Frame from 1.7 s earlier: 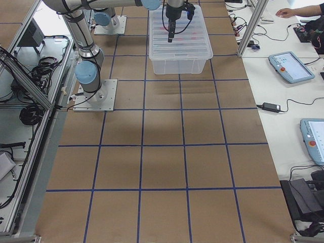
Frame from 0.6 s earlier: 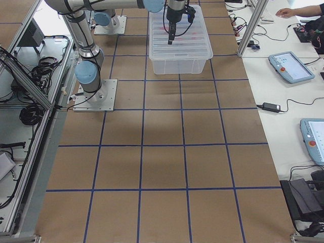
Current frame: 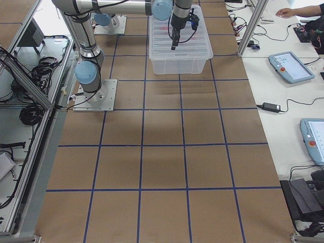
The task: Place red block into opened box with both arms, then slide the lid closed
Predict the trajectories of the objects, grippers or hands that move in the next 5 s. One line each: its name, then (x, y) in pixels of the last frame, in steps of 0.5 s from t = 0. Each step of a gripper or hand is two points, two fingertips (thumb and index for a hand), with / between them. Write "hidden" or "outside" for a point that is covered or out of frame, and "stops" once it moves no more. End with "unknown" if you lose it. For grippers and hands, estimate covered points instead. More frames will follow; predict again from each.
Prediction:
clear plastic box lid: (180, 31) (180, 31) (180, 31) (180, 31) (180, 32) (180, 32) (180, 34) (180, 37) (180, 40) (181, 44) (181, 47)
robot's left gripper: outside outside outside outside outside outside outside outside/(173, 4) (174, 5)/(174, 9) (174, 9)/(175, 14) (174, 11)/(175, 15)
robot's right gripper: (173, 39)/(172, 49) (179, 44)/(180, 54) (183, 50)/(183, 60) (183, 54)/(183, 64) (183, 56)/(183, 66) (183, 57)/(183, 67) (184, 60)/(185, 70) (186, 64)/(187, 73) (188, 68)/(189, 78) (189, 72)/(190, 82) (189, 75)/(192, 85)

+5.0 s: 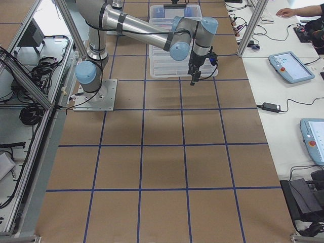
robot's left gripper: (174, 11)/(175, 15) (175, 13)/(175, 15) (176, 6)/(176, 8) outside outside (178, 11)/(179, 13) (178, 19)/(178, 21) (176, 24)/(177, 26) (178, 23)/(178, 27) (179, 10)/(179, 16) outside
robot's right gripper: (189, 75)/(192, 85) (190, 79)/(193, 89) (190, 81)/(194, 91) (190, 82)/(194, 92) (190, 76)/(193, 86) (187, 69)/(189, 79) (184, 67)/(187, 77) (184, 68)/(186, 79) stops

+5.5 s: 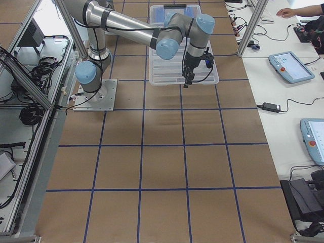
clear plastic box lid: (182, 53) (182, 53) (182, 52) (181, 48) (181, 44) (180, 38) (180, 36) (180, 33) stops
robot's right gripper: (184, 77)/(185, 88) (184, 86)/(185, 98) (183, 88)/(184, 99) (183, 84)/(183, 96) (184, 76)/(184, 87) (184, 69)/(183, 79) (184, 64)/(183, 74) (184, 61)/(182, 71) (183, 60)/(182, 70) (185, 53)/(184, 63) (175, 42)/(173, 53)

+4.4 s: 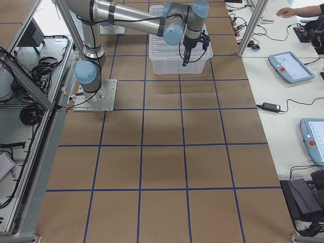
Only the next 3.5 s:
human hand: (280, 14)/(276, 14) (280, 14)/(276, 14) (280, 14)/(276, 14) (280, 14)/(276, 14) (282, 12)/(278, 13) (286, 9)/(282, 9) outside outside
robot's right gripper: (185, 55)/(184, 66) (177, 43)/(175, 54) (170, 38)/(169, 48) (169, 37)/(168, 47) stops

